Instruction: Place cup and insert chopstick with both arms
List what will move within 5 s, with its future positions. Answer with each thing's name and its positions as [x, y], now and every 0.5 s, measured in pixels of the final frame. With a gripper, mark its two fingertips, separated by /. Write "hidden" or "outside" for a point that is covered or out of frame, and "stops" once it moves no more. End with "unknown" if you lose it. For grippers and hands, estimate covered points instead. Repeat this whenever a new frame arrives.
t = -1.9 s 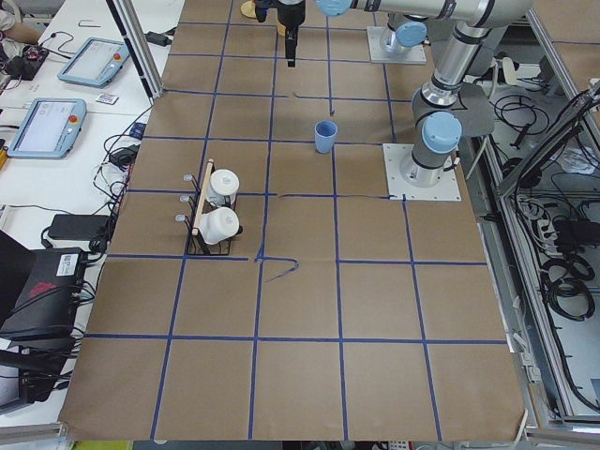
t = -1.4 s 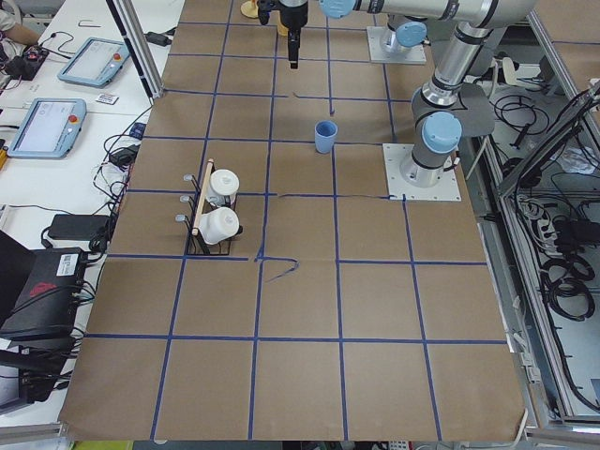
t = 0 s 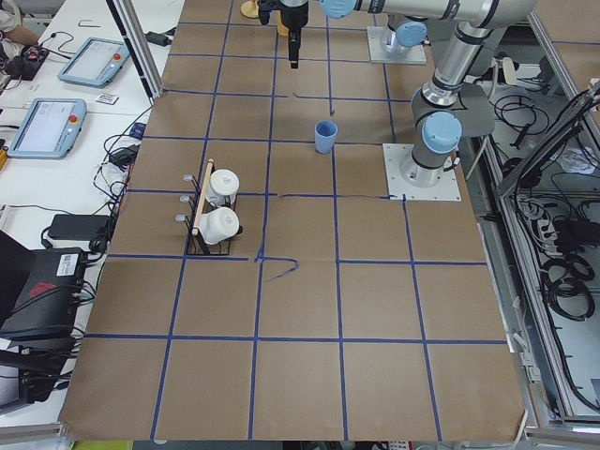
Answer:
robot's left gripper: [295, 70]/[296, 51] [295, 70]/[296, 51] [295, 70]/[296, 51] [295, 70]/[296, 51] [296, 71]/[297, 52] [303, 82]/[304, 63] [308, 111]/[309, 93] [308, 132]/[309, 115] [309, 135]/[311, 118] [313, 128]/[313, 112] [324, 124]/[320, 108]

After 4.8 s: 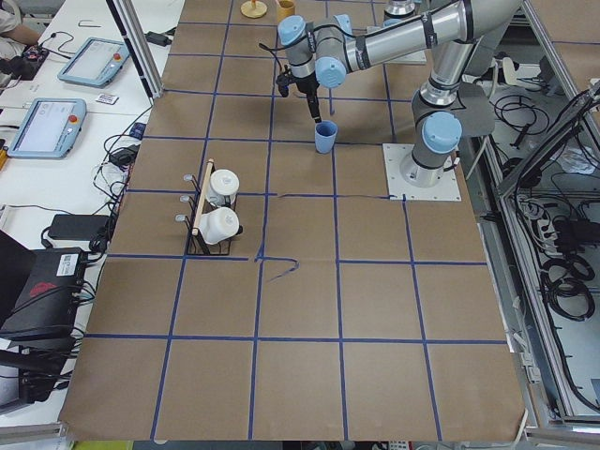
blue plastic cup: [325, 136] [325, 136] [324, 135] [319, 131] [302, 114] [288, 99] [282, 91] [276, 83] stops
robot's left gripper: [320, 123]/[317, 107] [328, 127]/[324, 112] [326, 127]/[324, 120] [322, 123]/[322, 122] [304, 109]/[303, 109] [285, 85]/[285, 84] [276, 73]/[275, 72] [274, 75]/[273, 73] [271, 71]/[265, 58] [272, 56]/[270, 38] [292, 64]/[295, 47]

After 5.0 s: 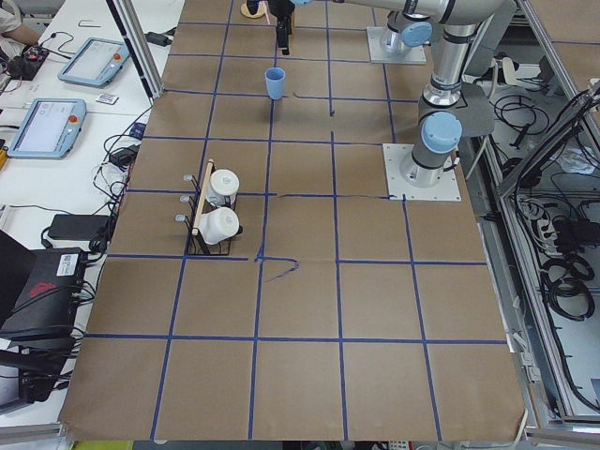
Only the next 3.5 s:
pink chopstick: [266, 4] [267, 20] [268, 37] [268, 51] [269, 57] [270, 62] stops
robot's left gripper: [291, 61]/[293, 44] [296, 77]/[297, 61] [287, 75]/[289, 57] [285, 76]/[287, 57] [286, 76]/[287, 57] [287, 76]/[288, 57] stops
robot's right gripper: outside [253, 2]/[253, 1] [255, 17]/[255, 16] [257, 25]/[257, 25] [255, 25]/[257, 18] [253, 6]/outside outside outside

